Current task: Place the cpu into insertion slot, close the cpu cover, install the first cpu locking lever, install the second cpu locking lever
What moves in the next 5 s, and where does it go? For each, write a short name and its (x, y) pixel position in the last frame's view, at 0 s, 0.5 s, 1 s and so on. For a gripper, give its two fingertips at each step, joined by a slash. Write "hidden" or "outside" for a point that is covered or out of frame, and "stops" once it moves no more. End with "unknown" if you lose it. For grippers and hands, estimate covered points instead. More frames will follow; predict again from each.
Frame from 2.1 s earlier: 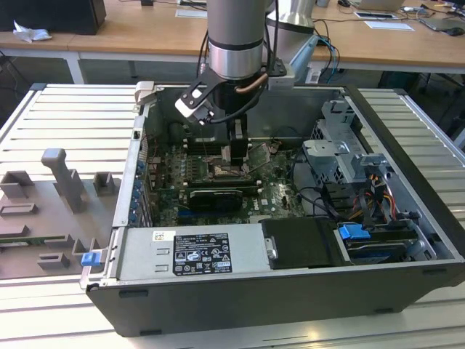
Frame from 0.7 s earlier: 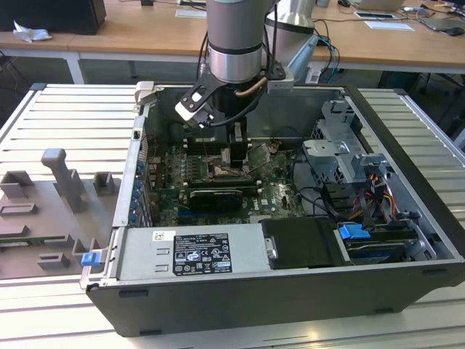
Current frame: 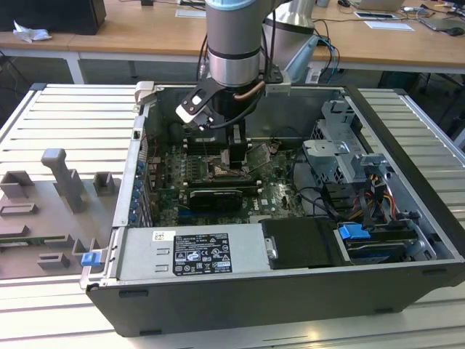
silver CPU chip: (233, 159) (231, 159) (229, 160) (228, 161) (228, 163) stops
gripper: (235, 168)/(234, 152) (233, 168)/(232, 153) (230, 170)/(229, 155) (229, 171)/(228, 156) (229, 173)/(227, 158) (228, 174)/(226, 159) (228, 175)/(226, 160) (228, 176)/(226, 161) (228, 177)/(226, 158) (228, 173)/(226, 159) (227, 168)/(227, 164)

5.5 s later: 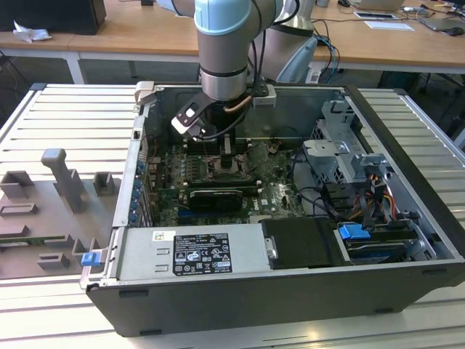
gripper: (227, 166)/(227, 166) (227, 166)/(227, 166) (227, 166)/(227, 165) (227, 164)/(227, 164) (227, 162)/(227, 162) (228, 162)/(228, 162) (228, 156)/(228, 156) (228, 154)/(228, 154) (233, 154)/(233, 154) (233, 152)/(233, 152) (237, 152)/(237, 151)

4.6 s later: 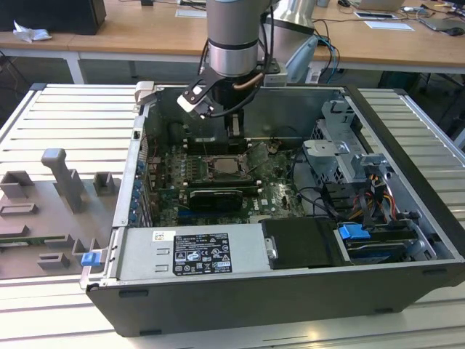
gripper: (233, 152)/(233, 152) (238, 152)/(238, 151) (241, 150)/(241, 150) (242, 146)/(242, 146) (244, 144)/(244, 143) (247, 144)/(247, 143) (252, 144)/(252, 143) (255, 143)/(255, 143) stops

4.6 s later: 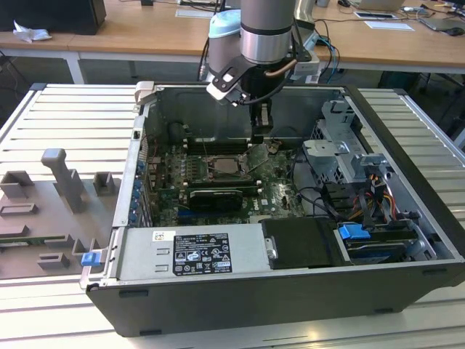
gripper: (257, 143)/(257, 143) (258, 143)/(258, 143) (260, 143)/(260, 143) (264, 143)/(263, 143) (266, 143)/(266, 143) (268, 143)/(268, 143) (270, 143)/(270, 143) (274, 144)/(274, 144) (276, 149)/(276, 148) (275, 151)/(275, 151) (272, 151)/(272, 151)

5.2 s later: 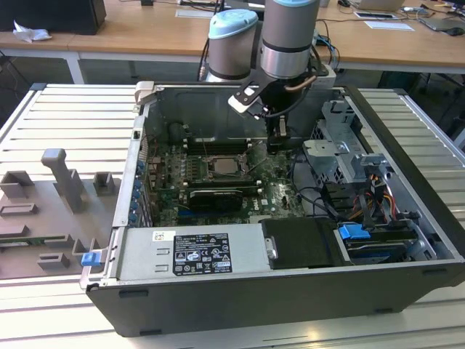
metal CPU socket cover: (256, 158) (254, 157) (253, 156) (251, 155) (248, 155) (245, 154) (235, 160) (227, 167) stops
gripper: (272, 151)/(272, 151) (269, 152)/(269, 151) (267, 152)/(267, 151) (264, 152)/(264, 151) (259, 152)/(259, 152) (255, 152)/(254, 152) (249, 152)/(249, 152) (244, 152)/(244, 152) (242, 152)/(242, 152) (240, 153)/(240, 153) (238, 154)/(238, 154)

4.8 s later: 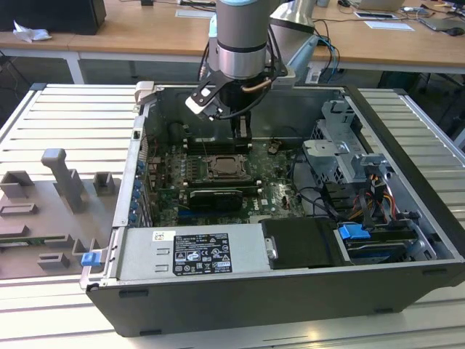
gripper: (239, 153)/(239, 153) (236, 156)/(236, 156) (233, 157)/(233, 157) (231, 158)/(231, 158) (230, 158)/(230, 158) (229, 158)/(229, 158) (229, 158)/(229, 157) (230, 156)/(230, 156) (230, 151)/(230, 150) (230, 146)/(230, 146) (230, 146)/(230, 145)

